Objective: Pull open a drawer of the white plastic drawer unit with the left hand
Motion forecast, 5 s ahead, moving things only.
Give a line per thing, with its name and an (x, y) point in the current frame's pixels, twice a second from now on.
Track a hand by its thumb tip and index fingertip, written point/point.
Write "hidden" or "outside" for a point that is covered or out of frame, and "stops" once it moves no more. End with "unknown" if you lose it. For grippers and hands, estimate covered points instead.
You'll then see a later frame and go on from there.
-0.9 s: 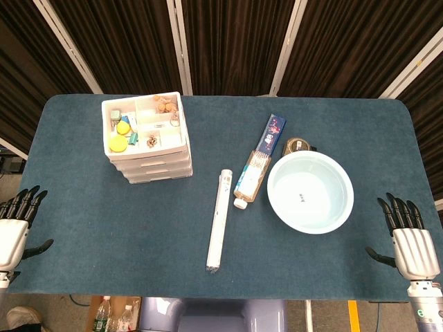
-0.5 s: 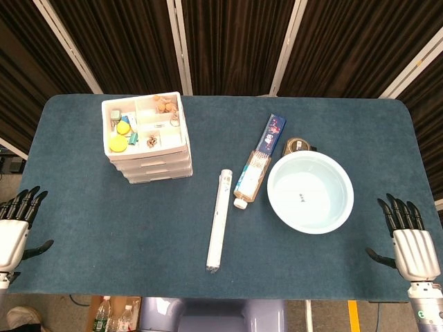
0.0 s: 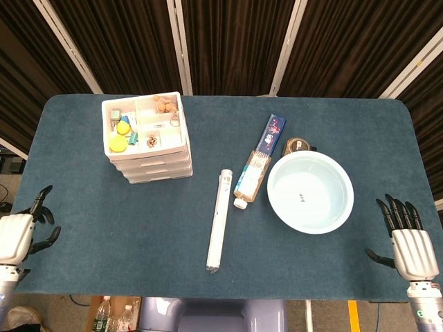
left robot hand: (59, 228)/(52, 187) (102, 207)/(102, 177) (154, 198)/(153, 174) (160, 190)/(158, 166) (166, 184)/(163, 161) (170, 183)/(169, 163) (171, 188)/(172, 168) (164, 197)/(167, 176) (159, 207)/(165, 187) (152, 197)/(161, 178) (145, 182)/(154, 164)
right robot hand: (365, 250)/(377, 200) (363, 251)/(373, 201) (361, 252)/(371, 201) (360, 252)/(370, 201) stops

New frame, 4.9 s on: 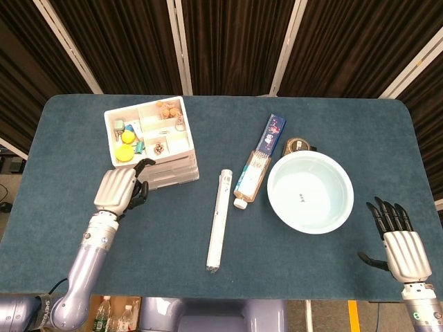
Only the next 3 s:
white plastic drawer unit: (152, 143) (152, 143) (152, 143) (154, 146) (157, 151) (160, 156) (159, 156)
left robot hand: (146, 182)/(155, 163) (141, 183)/(149, 167) (138, 189)/(144, 172) (145, 198)/(153, 185) (152, 210)/(161, 197) (156, 223)/(166, 202) (151, 234)/(156, 182)

